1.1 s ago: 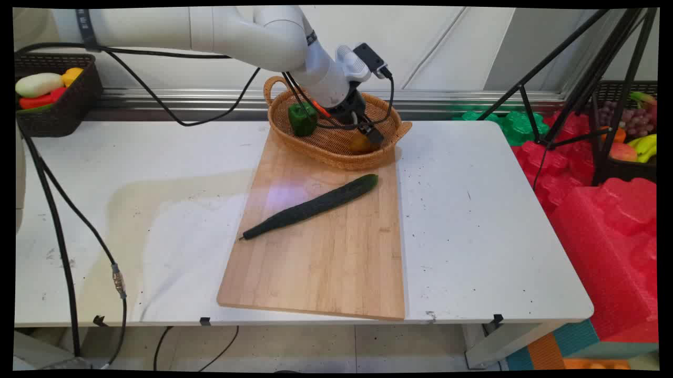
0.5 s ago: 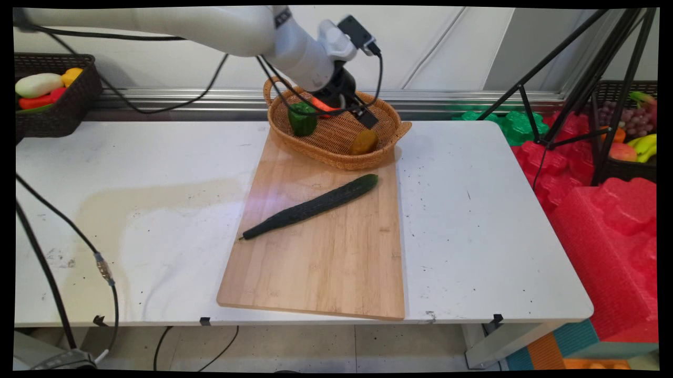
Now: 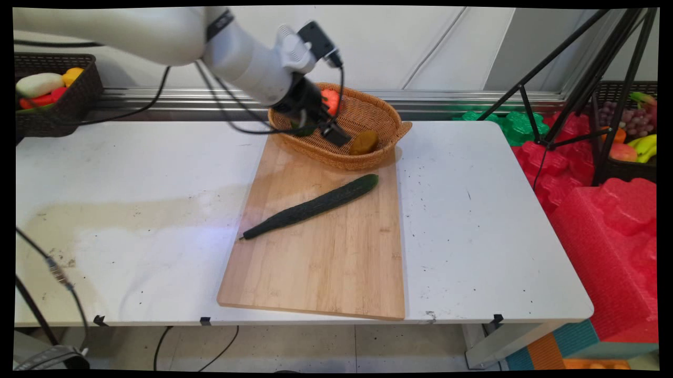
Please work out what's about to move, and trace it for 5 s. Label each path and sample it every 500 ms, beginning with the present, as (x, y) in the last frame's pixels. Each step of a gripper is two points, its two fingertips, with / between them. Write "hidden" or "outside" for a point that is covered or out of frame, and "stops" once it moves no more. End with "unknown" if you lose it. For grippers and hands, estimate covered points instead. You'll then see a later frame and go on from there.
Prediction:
dark green cucumber: (311, 208) (311, 208) (311, 208) (311, 208) (311, 208) (311, 208) (310, 208) (308, 179) (306, 140) (304, 113) (303, 107)
black robot gripper: (344, 143)/(325, 125) (329, 167)/(312, 149) (315, 192)/(300, 174) (312, 209)/(299, 189) (323, 218)/(309, 197) (327, 220)/(313, 199) (322, 216)/(313, 202) (316, 186)/(310, 174) (311, 147)/(306, 135) (307, 120)/(303, 108) (306, 117)/(305, 104)

